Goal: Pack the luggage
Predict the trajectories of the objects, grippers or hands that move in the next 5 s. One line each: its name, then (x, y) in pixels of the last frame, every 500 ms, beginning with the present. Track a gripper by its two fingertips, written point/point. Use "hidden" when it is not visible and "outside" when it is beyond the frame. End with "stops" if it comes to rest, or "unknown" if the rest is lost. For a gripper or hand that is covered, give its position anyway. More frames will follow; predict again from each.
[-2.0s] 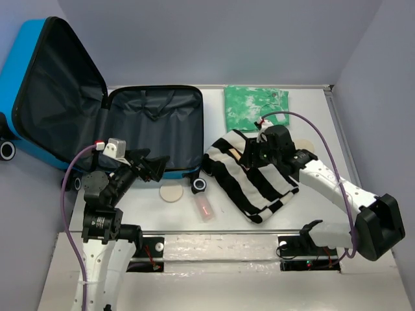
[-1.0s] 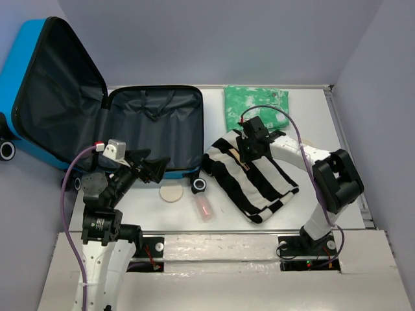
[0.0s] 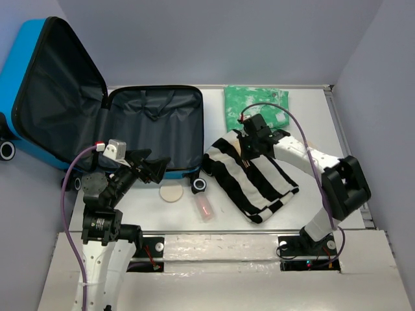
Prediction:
small beige tube: (241, 154) (196, 126) (156, 132) stops
translucent pink bottle: (204, 207) (204, 207) (204, 207) hidden (174, 157) (179, 131) (181, 118) (182, 119) hidden (182, 121) (182, 121)
round beige pad: (171, 191) (171, 191) (171, 191) (171, 191) (171, 191) (171, 191) (171, 191) (167, 181) (155, 150) (133, 132) (126, 132)
robot's left gripper: (151, 149)/(169, 156) (151, 149)/(169, 156) (147, 149)/(166, 154) (146, 149)/(165, 154) (146, 149)/(165, 153) (142, 150)/(161, 152) (100, 150)/(123, 141) (101, 155)/(123, 146) (105, 155)/(127, 146) (107, 154)/(130, 147) (111, 154)/(133, 149)
robot's right gripper: (242, 157)/(244, 157) (196, 129)/(204, 127) (202, 180)/(217, 172) (199, 214)/(208, 207) (172, 174)/(185, 166) (178, 174)/(195, 164) (169, 190)/(182, 181) (176, 196)/(177, 196) (169, 187)/(170, 187) (183, 138)/(203, 131) (308, 146)/(323, 158)

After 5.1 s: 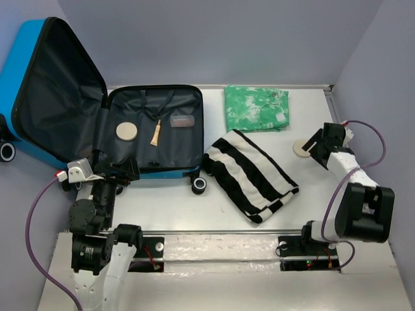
round beige pad: (303, 148) (303, 148) (262, 137) (191, 129) (152, 155) (152, 155) (152, 155) (152, 155) (152, 155) hidden (152, 155)
black and white striped garment: (250, 176) (250, 176) (250, 176) (250, 176) (250, 176) (253, 176) (263, 175) (263, 175) (262, 175) (266, 171) (277, 164)
robot's left gripper: (112, 154)/(134, 149) (112, 154)/(134, 149) (112, 154)/(135, 149) (116, 152)/(138, 147) (128, 149)/(150, 147) (140, 146)/(160, 147) (150, 146)/(168, 150) (160, 146)/(176, 153) (165, 147)/(179, 155) (181, 153)/(194, 160) (227, 159)/(246, 167)
robot's right gripper: (308, 149)/(322, 161) (307, 149)/(308, 149) (292, 131)/(293, 131) (185, 121)/(201, 119) (241, 155)/(252, 156) (245, 181)/(255, 182) (282, 163)/(299, 173) (302, 167)/(318, 183) (291, 186)/(305, 204) (292, 188)/(293, 190) (317, 170)/(318, 171)

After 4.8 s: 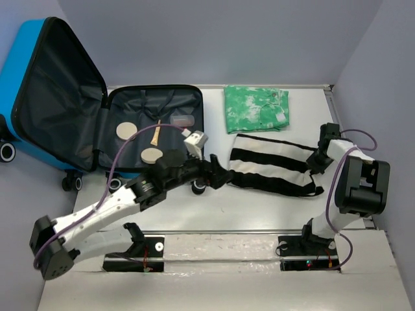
black and white striped garment: (275, 165) (280, 163) (281, 163) (274, 153) (245, 123) (212, 129) (179, 134) (153, 138) stops
green tie-dye garment: (256, 109) (256, 109) (256, 109) (256, 109) (256, 109) (256, 109) (256, 109) (256, 109) (257, 124) (265, 139) (267, 143)
robot's left gripper: (215, 165)/(231, 173) (237, 155)/(255, 161) (242, 155)/(253, 158) (248, 157)/(248, 157) (196, 96)/(196, 96) (99, 121)/(116, 106) (137, 109)/(157, 101) (203, 136)/(223, 138) (208, 138)/(229, 140) (225, 150)/(245, 151) (231, 149)/(250, 145)
robot's right gripper: (311, 172)/(312, 173) (318, 169)/(320, 170) (317, 167)/(318, 168) (313, 157)/(314, 158) (273, 127)/(275, 128) (181, 115)/(197, 116) (215, 105)/(227, 105) (238, 118)/(251, 117) (255, 141)/(255, 141) (263, 154)/(278, 157) (279, 140)/(298, 150)

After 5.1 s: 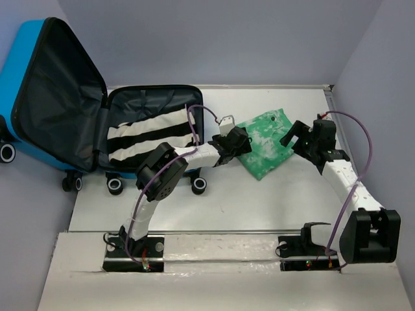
blue suitcase with fish print: (101, 109) (101, 109) (101, 109) (101, 109) (101, 109) (101, 109) (101, 109) (102, 108) (142, 119) (172, 139) (179, 141)
green tie-dye garment: (267, 143) (267, 143) (266, 139) (261, 122) (166, 110) (156, 131) (156, 131) (156, 130) (165, 132) (176, 146) hidden
robot's left gripper: (229, 150)/(247, 145) (234, 142)/(239, 141) (237, 140)/(238, 140) (237, 114)/(239, 113) (113, 100)/(127, 83) (69, 146)/(88, 126) (51, 180)/(66, 156) (48, 150)/(48, 150) (145, 138)/(145, 138) (167, 101)/(196, 98) (139, 56)/(162, 48)
robot's right gripper: (282, 140)/(300, 150) (291, 139)/(302, 154) (284, 141)/(285, 142) (271, 112)/(272, 113) (182, 101)/(194, 105) (180, 113)/(195, 113) (192, 128)/(206, 120) (196, 150)/(204, 149) (206, 143)/(207, 143) (237, 145)/(254, 147) (243, 132)/(243, 132)

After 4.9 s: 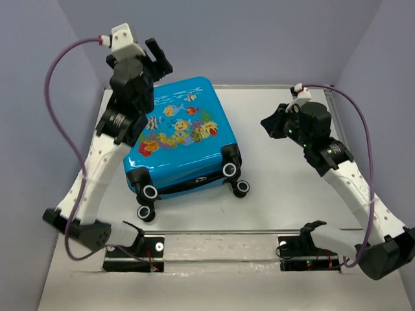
blue suitcase with fish print: (179, 141) (179, 141) (182, 139) (185, 141) (214, 132) (221, 128) (222, 127) (221, 126) (209, 121) (196, 119) (196, 119)
robot's left gripper: (137, 60)/(161, 51) (126, 61)/(143, 53) (142, 87)/(154, 83) (126, 109)/(138, 104) (151, 156)/(163, 154) (170, 155)/(183, 153) (146, 118)/(162, 109) (156, 95)/(169, 88) (136, 113)/(145, 103) (111, 85)/(129, 73) (132, 145)/(143, 134)
robot's right gripper: (259, 122)/(260, 122) (205, 181)/(206, 179) (212, 178)/(213, 177) (236, 149)/(239, 148) (225, 82)/(235, 82) (220, 109)/(226, 106) (255, 158)/(255, 158) (271, 154)/(271, 154) (252, 142)/(253, 142) (240, 142)/(245, 142) (233, 152)/(242, 151)

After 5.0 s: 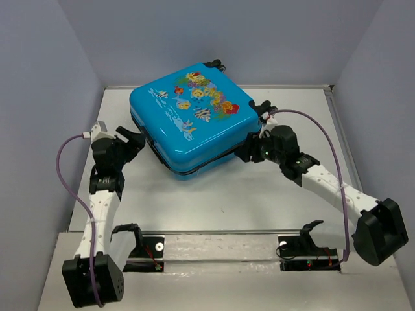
blue suitcase with fish print: (196, 119) (196, 119) (196, 119) (198, 119) (209, 120) (216, 120) (223, 119) stops
robot's left gripper: (132, 145)/(143, 134) (140, 153)/(144, 146) (155, 157)/(157, 153) (159, 156)/(161, 153) (172, 158)/(174, 157) (181, 160)/(183, 159) (184, 157)/(185, 157) (167, 139)/(183, 134) (152, 92)/(167, 81) (157, 78)/(170, 69) (182, 100)/(189, 92)
robot's right gripper: (233, 153)/(242, 151) (199, 172)/(208, 167) (194, 170)/(200, 166) (196, 167)/(199, 165) (194, 184)/(194, 183) (197, 183)/(197, 183) (188, 175)/(189, 174) (188, 185)/(208, 175) (280, 132)/(280, 132) (278, 144)/(278, 144) (274, 145)/(275, 145)

